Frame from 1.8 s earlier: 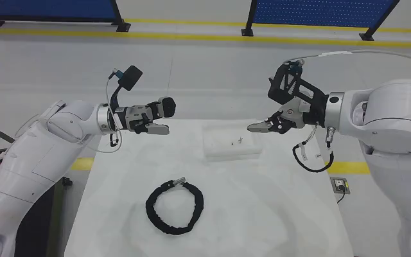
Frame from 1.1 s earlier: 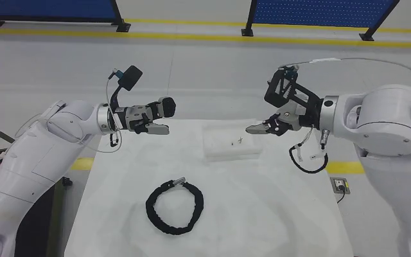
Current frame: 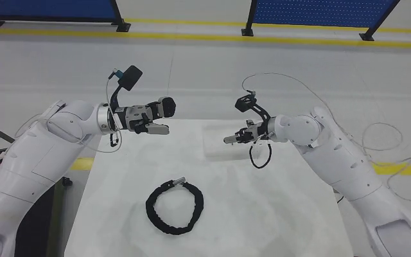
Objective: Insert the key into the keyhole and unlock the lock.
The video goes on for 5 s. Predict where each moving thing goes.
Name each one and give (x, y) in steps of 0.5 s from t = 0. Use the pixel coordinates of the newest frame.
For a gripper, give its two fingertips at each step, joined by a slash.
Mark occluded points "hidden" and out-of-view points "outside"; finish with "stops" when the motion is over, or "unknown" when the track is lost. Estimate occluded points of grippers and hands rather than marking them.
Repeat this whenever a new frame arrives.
robot's right gripper: (223, 142)/(245, 128) (221, 142)/(247, 135) (219, 143)/(246, 137) (219, 143)/(246, 137) (216, 141)/(244, 133) (221, 142)/(246, 135) (230, 142)/(243, 138) (234, 141)/(242, 139) (238, 141)/(239, 141) (239, 134)/(239, 134) (238, 134)/(238, 134)

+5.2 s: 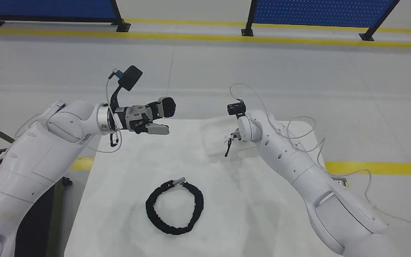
small metal key: (233, 136) (235, 137) (236, 137) (238, 137) (238, 137) (238, 137) (237, 137) (237, 137) (239, 135) (243, 135) (248, 135)
robot's left gripper: (174, 105)/(170, 131) (184, 127)/(186, 150) (191, 127)/(199, 154) (195, 125)/(205, 154) (195, 125)/(205, 154) (200, 128)/(207, 162) (208, 135)/(211, 168) (213, 153)/(213, 155) (212, 156)/(212, 157) (213, 152)/(213, 152) (208, 136)/(212, 162)
robot's right gripper: (239, 135)/(239, 135) (240, 136)/(241, 136) (240, 137)/(240, 137) (242, 137)/(242, 137) (241, 138)/(242, 137) (241, 139)/(242, 139) (240, 141)/(241, 141) (239, 141)/(240, 141) (242, 136)/(243, 136) (245, 131)/(246, 131) (248, 132)/(248, 132)

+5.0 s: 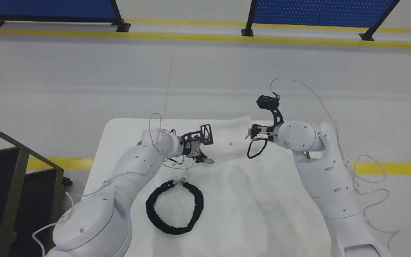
robot's left gripper: (208, 136)/(212, 162) (194, 132)/(197, 164) (182, 138)/(182, 171) (182, 137)/(182, 171) (178, 147)/(177, 180) (173, 169)/(168, 206) (168, 172)/(165, 210) (171, 173)/(172, 196) (175, 169)/(177, 191) (179, 171)/(180, 188) (184, 177)/(184, 177)

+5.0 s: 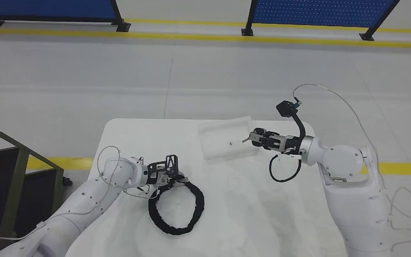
small metal key: (248, 139) (238, 147) (228, 154) (220, 161) (217, 161) (213, 153) (211, 144) (207, 146) (200, 152) stops
black chain lock: (177, 206) (180, 197) (184, 189) (187, 181) (186, 175) (190, 172) (195, 173) (190, 167) (191, 168) stops
robot's left gripper: (184, 177)/(184, 177) (188, 173)/(188, 174) (191, 170)/(191, 171) (189, 167)/(189, 167) (188, 163)/(188, 164) (195, 152)/(196, 153) (194, 149)/(195, 150) (192, 148)/(193, 148) (194, 149)/(194, 150) (191, 146)/(192, 147) (197, 150)/(198, 151)
robot's right gripper: (248, 136)/(249, 136) (248, 136)/(248, 136) (229, 151)/(230, 151) (223, 155)/(223, 155) (222, 156)/(222, 155) (212, 148)/(213, 147) (211, 141)/(211, 141) (208, 146)/(209, 145) (196, 153)/(196, 153) (196, 156)/(197, 155) (200, 156)/(201, 155)

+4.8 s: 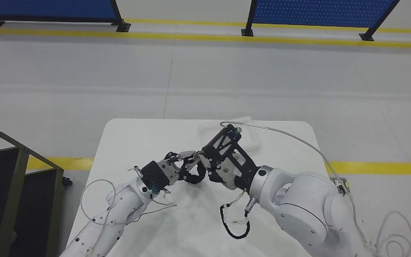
small metal key: (198, 155) (199, 155) (199, 157) (199, 158) (199, 160) (197, 160) (201, 166) (204, 167) (207, 167) (210, 165) (211, 165)
black chain lock: (193, 168) (193, 169) (194, 169) (197, 173) (200, 177) (200, 177) (194, 187) (187, 189) stops
robot's left gripper: (196, 150)/(196, 150) (197, 150)/(197, 151) (197, 151)/(198, 151) (200, 152)/(200, 153) (203, 154)/(203, 154) (202, 152)/(202, 152) (199, 159)/(199, 160) (196, 166)/(196, 166) (201, 167)/(201, 168) stops
robot's right gripper: (199, 156)/(199, 155) (200, 156)/(201, 156) (200, 157)/(200, 157) (200, 158)/(201, 157) (200, 160)/(201, 159) (188, 176)/(213, 148) (202, 200)/(221, 148) (211, 208)/(222, 154) (210, 208)/(218, 155) (206, 215)/(209, 163) (215, 199)/(213, 148)

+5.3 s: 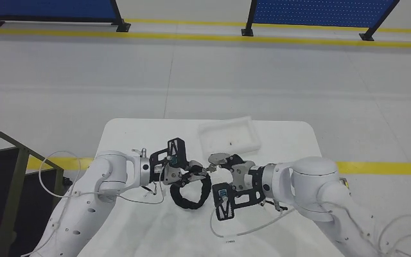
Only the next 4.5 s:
small metal key: (211, 168) (212, 171) (212, 173) (213, 173) (214, 169) (216, 164) (217, 160) (214, 153) (197, 144) (192, 160)
black chain lock: (191, 189) (191, 190) (192, 191) (193, 190) (196, 186) (199, 182) (203, 177) (206, 173) (205, 173) (207, 180)
robot's left gripper: (204, 168)/(204, 169) (206, 172)/(206, 173) (207, 172)/(207, 173) (210, 171)/(210, 172) (211, 169)/(211, 169) (205, 155)/(205, 156) (212, 158)/(213, 159) (210, 152)/(210, 153) (191, 143)/(191, 143) (186, 166)/(186, 166)
robot's right gripper: (217, 193)/(212, 155) (214, 181)/(210, 163) (210, 178)/(210, 178) (210, 181)/(210, 180) (211, 178)/(211, 177) (219, 186)/(235, 148) (207, 192)/(225, 151) (208, 173)/(210, 168) (229, 171)/(229, 170) (231, 190)/(242, 168)

